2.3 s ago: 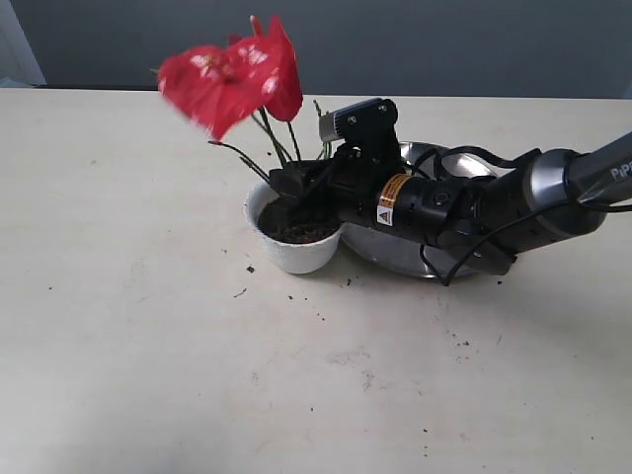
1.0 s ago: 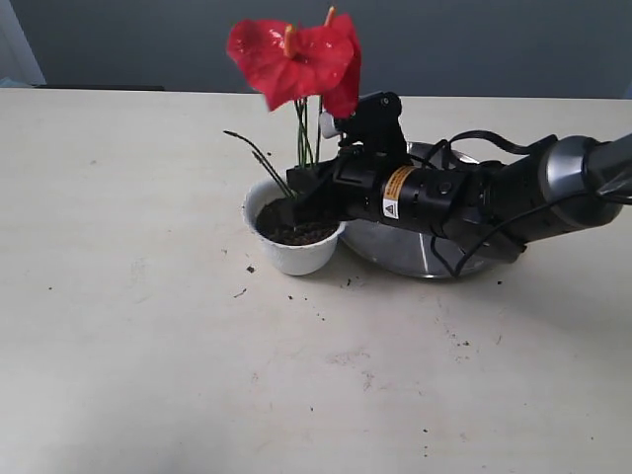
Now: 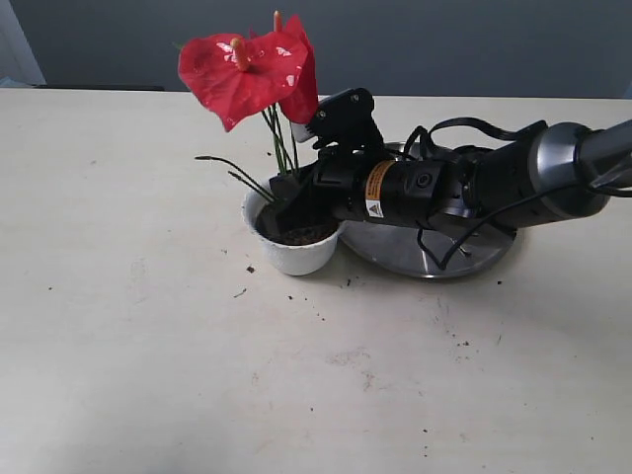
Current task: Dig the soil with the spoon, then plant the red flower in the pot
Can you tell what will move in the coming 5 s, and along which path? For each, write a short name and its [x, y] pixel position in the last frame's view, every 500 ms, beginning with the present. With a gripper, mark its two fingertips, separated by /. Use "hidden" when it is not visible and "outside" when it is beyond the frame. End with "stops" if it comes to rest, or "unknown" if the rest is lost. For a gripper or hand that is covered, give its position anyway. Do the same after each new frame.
red flower with green stems: [260, 107] [223, 136] [216, 159] [256, 140] [275, 100] [255, 98] [254, 100] [284, 113] [290, 103] [282, 104] [291, 105]
robot's right gripper: [276, 207]/[281, 204] [276, 207]/[281, 204] [262, 211]/[283, 198] [278, 204]/[300, 191] [282, 179]/[285, 177] [280, 187]/[284, 185] [277, 195]/[282, 193] [282, 203]/[310, 187] [305, 178]/[343, 157] [335, 144]/[377, 122] [453, 63]/[458, 61]

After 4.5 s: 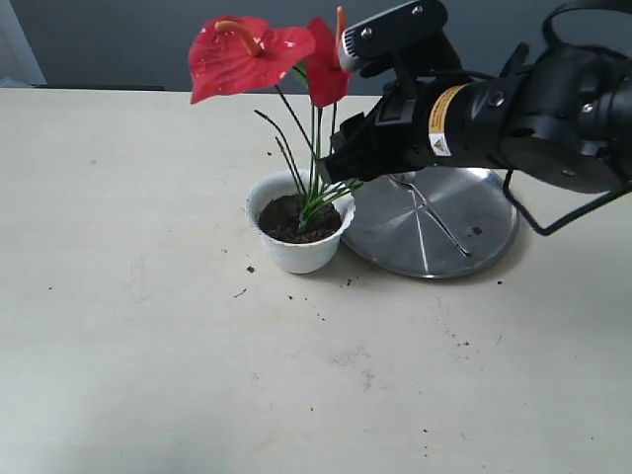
robot's right gripper: [335, 144]/[377, 122] [453, 63]/[458, 61] [496, 155]/[497, 155] [494, 154]/[495, 153] outside outside outside outside stops

